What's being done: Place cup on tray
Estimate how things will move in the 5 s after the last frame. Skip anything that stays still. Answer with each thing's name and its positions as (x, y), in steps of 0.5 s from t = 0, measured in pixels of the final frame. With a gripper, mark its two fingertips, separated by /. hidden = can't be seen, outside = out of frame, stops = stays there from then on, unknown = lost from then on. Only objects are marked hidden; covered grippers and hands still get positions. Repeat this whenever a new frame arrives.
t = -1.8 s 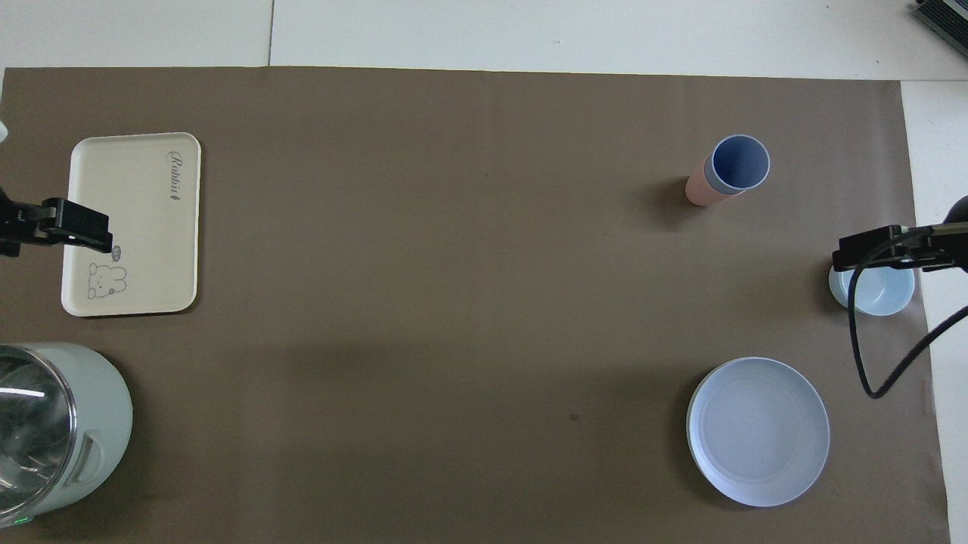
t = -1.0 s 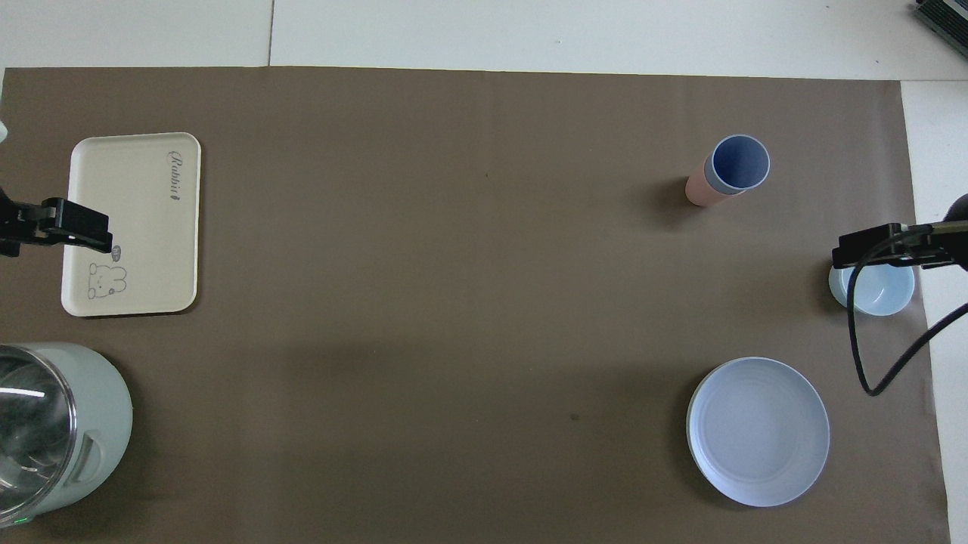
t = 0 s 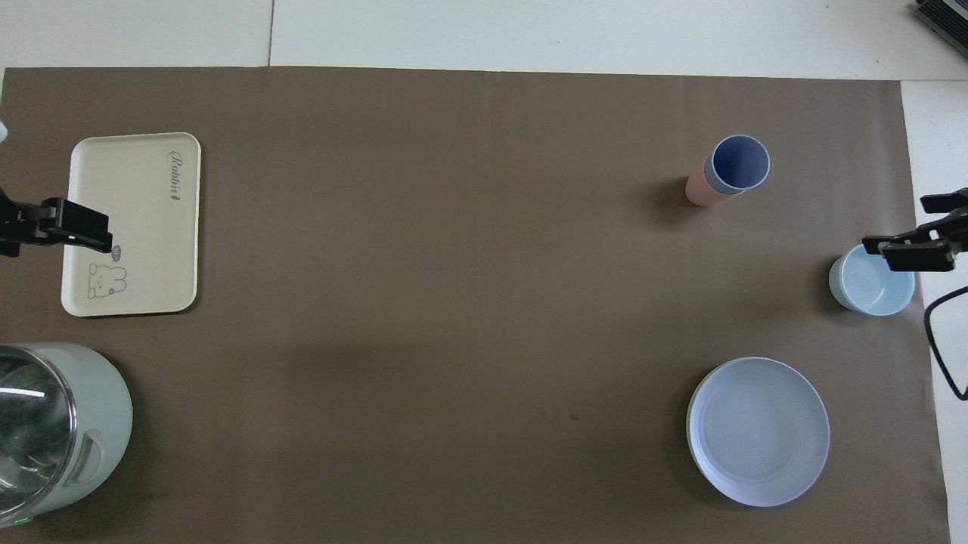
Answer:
robot's right gripper: (911, 197)/(862, 238) (838, 172)/(806, 217) (802, 175)/(773, 217) (766, 179)/(740, 219) (748, 171)/(720, 209) (746, 166)/(718, 204) (744, 160)/(715, 198) (738, 155)/(708, 192) (729, 154)/(700, 192) (724, 152)/(695, 187) (727, 148)/(699, 180)

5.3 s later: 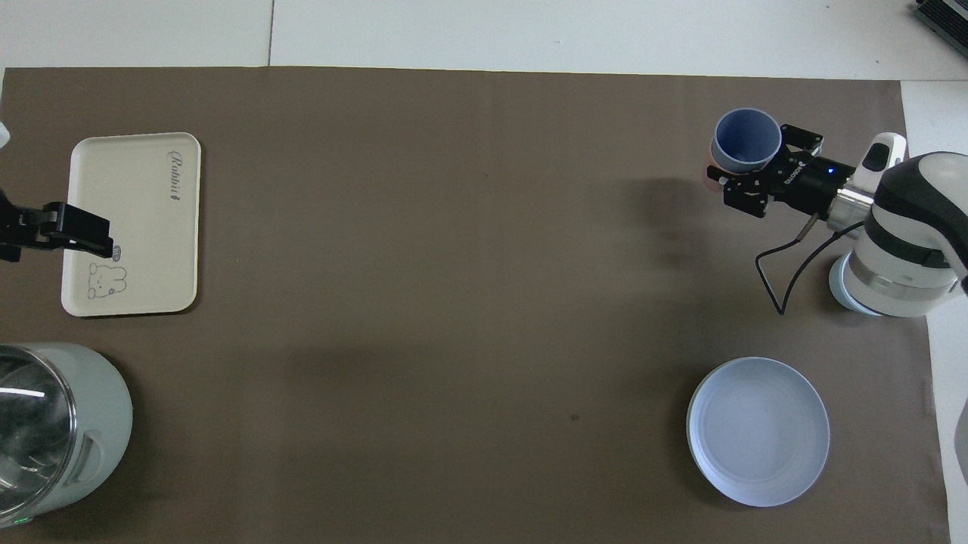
blue cup: (743, 145) (731, 157) (697, 179) (666, 198) (605, 231) (611, 231) (609, 231) (608, 231) (605, 227) (429, 117) (199, 121)
pink cup: (735, 159) hidden (705, 209) (687, 220) (637, 252) (637, 252) (637, 252) (634, 254) (634, 251) (631, 243) (677, 186)
robot's left gripper: (103, 248)/(15, 252) (145, 235)/(60, 238) (248, 177)/(190, 204) (423, 126)/(387, 177) (551, 183)/(503, 226) (592, 226)/(541, 261) (589, 236)/(564, 252) (577, 237)/(570, 241) (558, 209)/(554, 212) (388, 119)/(384, 122) (138, 109)/(133, 111)
robot's right gripper: (739, 135)/(708, 169) (743, 136)/(710, 178) (718, 169)/(687, 215) (659, 193)/(626, 245) (632, 211)/(602, 266) (632, 211)/(603, 266) (631, 212)/(602, 267) (631, 214)/(602, 269) (635, 210)/(605, 265) (636, 209)/(606, 264) (681, 153)/(647, 204)

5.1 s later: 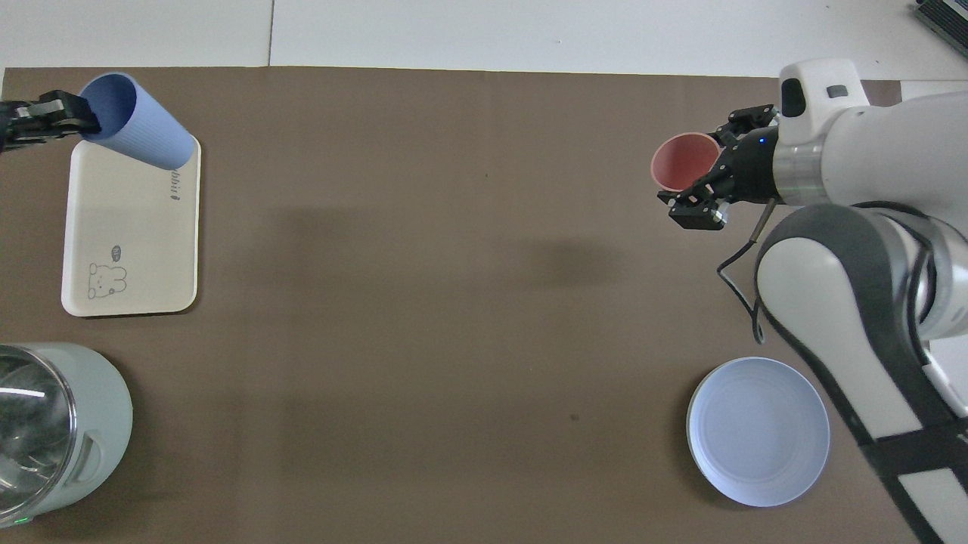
blue cup: (136, 122) (57, 152) (97, 189) (106, 193) stops
pink cup: (690, 171) (738, 151) (735, 150) (735, 168) stops
robot's left gripper: (73, 127)/(68, 128) (47, 165)/(42, 166) (67, 196)/(63, 197) (66, 186)/(53, 194) (39, 164)/outside (77, 158)/(4, 169) (86, 230)/outside (117, 233)/(32, 239) (117, 240)/(33, 249) (107, 268)/(23, 280) (103, 268)/(18, 280)
robot's right gripper: (703, 141)/(671, 192) (737, 123)/(708, 162) (739, 131)/(713, 170) (740, 146)/(716, 184) (739, 150)/(715, 187) (741, 150)/(716, 186) (745, 146)/(717, 188) (747, 138)/(719, 182) (781, 117)/(750, 167) (825, 143)/(788, 191) (813, 184)/(754, 213)

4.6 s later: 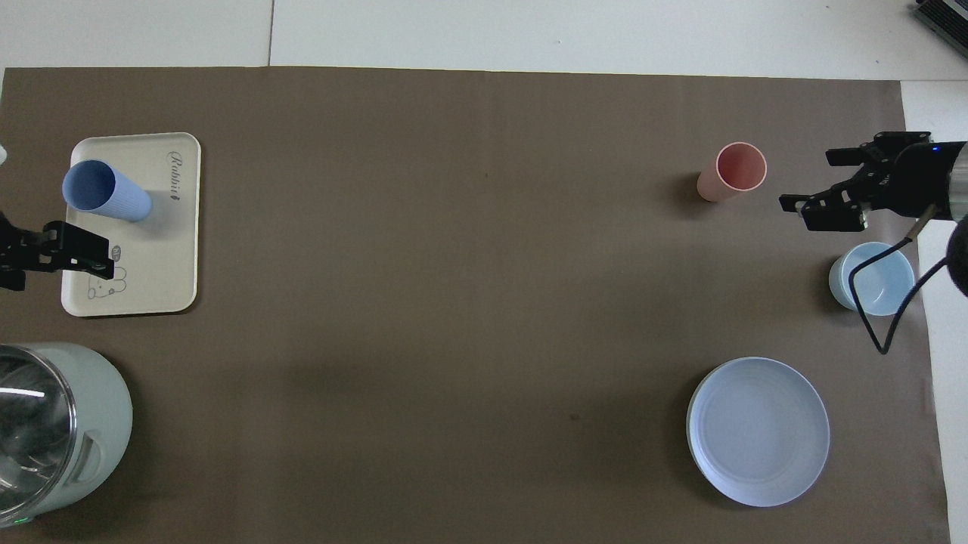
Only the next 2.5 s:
robot's left gripper: (104, 270)/(20, 281) (104, 266)/(19, 277) (106, 264)/(22, 276) (99, 250)/(14, 263) (99, 234)/(14, 245) (98, 232)/(13, 244)
robot's right gripper: (828, 157)/(785, 199) (826, 199)/(762, 220) (911, 245)/(830, 251) (922, 255)/(841, 259) (954, 259)/(867, 264) (953, 263)/(866, 268)

